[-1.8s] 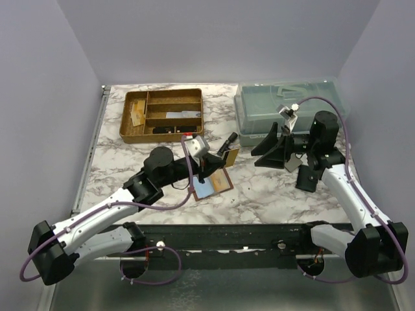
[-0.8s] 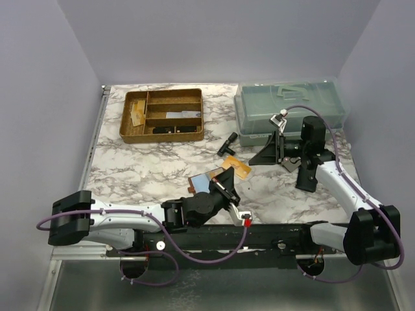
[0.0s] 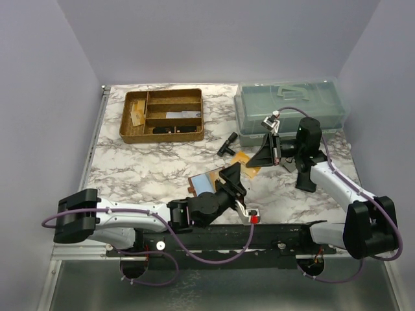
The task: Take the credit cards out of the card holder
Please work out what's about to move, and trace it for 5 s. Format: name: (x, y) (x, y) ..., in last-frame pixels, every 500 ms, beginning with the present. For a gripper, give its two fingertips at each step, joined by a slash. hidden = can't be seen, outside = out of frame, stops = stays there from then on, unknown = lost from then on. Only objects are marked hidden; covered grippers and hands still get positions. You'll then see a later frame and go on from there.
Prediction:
orange credit card: (245, 165) (252, 162) (252, 162) (252, 162) (244, 154) (159, 115) (137, 110) (137, 113) (137, 117) stops
robot's left gripper: (240, 165)/(240, 174) (222, 156)/(237, 165) (239, 167)/(245, 167) (247, 163)/(248, 163) (238, 155)/(238, 155) (157, 113)/(157, 113) (134, 104)/(134, 104) (136, 112)/(136, 112) (128, 108)/(134, 107) (119, 96)/(135, 88) (162, 139)/(171, 133)
robot's right gripper: (247, 165)/(247, 165) (254, 163)/(254, 163) (254, 162)/(254, 162) (254, 162)/(254, 162) (258, 163)/(255, 159) (268, 161)/(271, 149) (268, 163)/(274, 149) (267, 163)/(273, 152) (269, 163)/(275, 152) (270, 166)/(276, 151) (269, 171)/(275, 155)

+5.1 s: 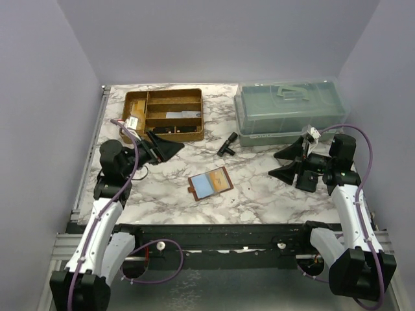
robot's left gripper: (172, 146)/(182, 143) (185, 176)/(198, 172) (192, 185)/(208, 181) (192, 186)/(204, 179) (193, 186)/(208, 178) (190, 184)/(205, 180) (181, 188)/(193, 181) (189, 185)/(196, 180) (193, 184)/(193, 184) (193, 188)/(193, 188) (197, 188)/(197, 188)
robot's right gripper: (269, 171)/(275, 155) (269, 171)/(275, 155) (269, 171)/(275, 155) (269, 171)/(275, 155) (269, 171)/(275, 155) (268, 170)/(273, 157) (262, 173)/(266, 160) (259, 175)/(262, 162) (239, 182)/(245, 173) (227, 181)/(234, 176) (226, 178)/(230, 176)

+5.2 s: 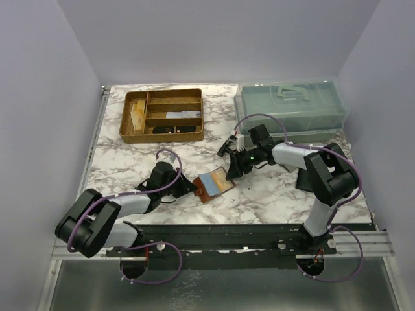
robot's left gripper: (197, 187)/(197, 187) (193, 190)/(193, 190) (192, 181)/(197, 179) (209, 183)/(213, 181) (211, 182)/(215, 181) (212, 181)/(216, 180) (213, 181)/(216, 179) (213, 181)/(217, 179) (213, 181)/(219, 177) stops
robot's right gripper: (225, 179)/(229, 176) (225, 176)/(231, 172) (224, 179)/(229, 176) (225, 180)/(230, 177) (223, 181)/(226, 179) (225, 179)/(230, 176) (224, 180)/(228, 178) (224, 181)/(226, 180) (222, 181)/(224, 181) stops

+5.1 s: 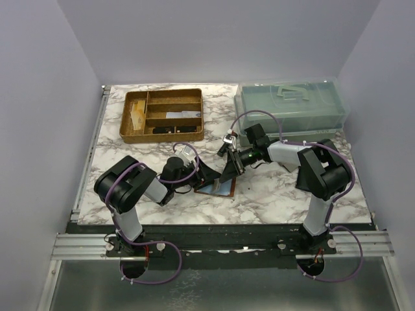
brown card holder with clear sleeves: (215, 183) (216, 183) (216, 183) (216, 183) (216, 183) (216, 183) (216, 183) (217, 182) (217, 180) (215, 176) (217, 174)
robot's left gripper: (215, 180)/(221, 175) (214, 180)/(219, 175) (214, 180)/(220, 175) (214, 180)/(220, 174) (214, 180)/(220, 174) (215, 180)/(220, 174) (215, 180)/(221, 174) (216, 179)/(222, 172) (213, 175)/(219, 168) (212, 167)/(216, 164) (221, 176)/(227, 174)
robot's right gripper: (219, 181)/(221, 181) (221, 181)/(224, 180) (220, 184)/(221, 182) (217, 182)/(217, 181) (218, 184)/(220, 182) (218, 183)/(224, 180) (216, 183)/(222, 180) (217, 181)/(223, 179) (223, 180)/(224, 179) (226, 176)/(226, 176) (227, 175)/(227, 174)

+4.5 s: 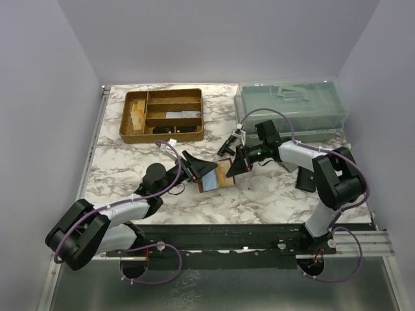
brown card holder with clear sleeves: (215, 176) (217, 174) (219, 172) (221, 172) (222, 172) (222, 172) (224, 171) (225, 171) (226, 171) (225, 173) (223, 173)
robot's left gripper: (212, 167)/(217, 164) (221, 176)/(226, 174) (212, 173)/(218, 171) (211, 172)/(216, 171) (227, 171)/(231, 172) (218, 171)/(225, 170) (220, 171)/(226, 171) (223, 171)/(225, 171) (225, 171)/(227, 171) (223, 172)/(223, 172) (221, 173)/(221, 173)

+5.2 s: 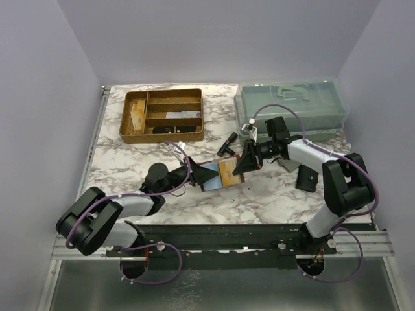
robot's left gripper: (218, 172)/(218, 172) (218, 173)/(219, 174) (220, 172)/(222, 172) (224, 171)/(227, 171) (226, 173)/(227, 173) (226, 171)/(227, 171) (223, 172)/(223, 172) (219, 171)/(219, 171) (225, 170)/(225, 170) stops
robot's right gripper: (233, 172)/(233, 172) (233, 172)/(233, 171) (234, 171)/(233, 171) (234, 171)/(234, 171) (234, 171)/(234, 171) (235, 170)/(234, 170) (238, 168)/(236, 166) (247, 162)/(245, 157) (242, 165)/(240, 162) (242, 165)/(240, 163) (239, 166)/(239, 166)

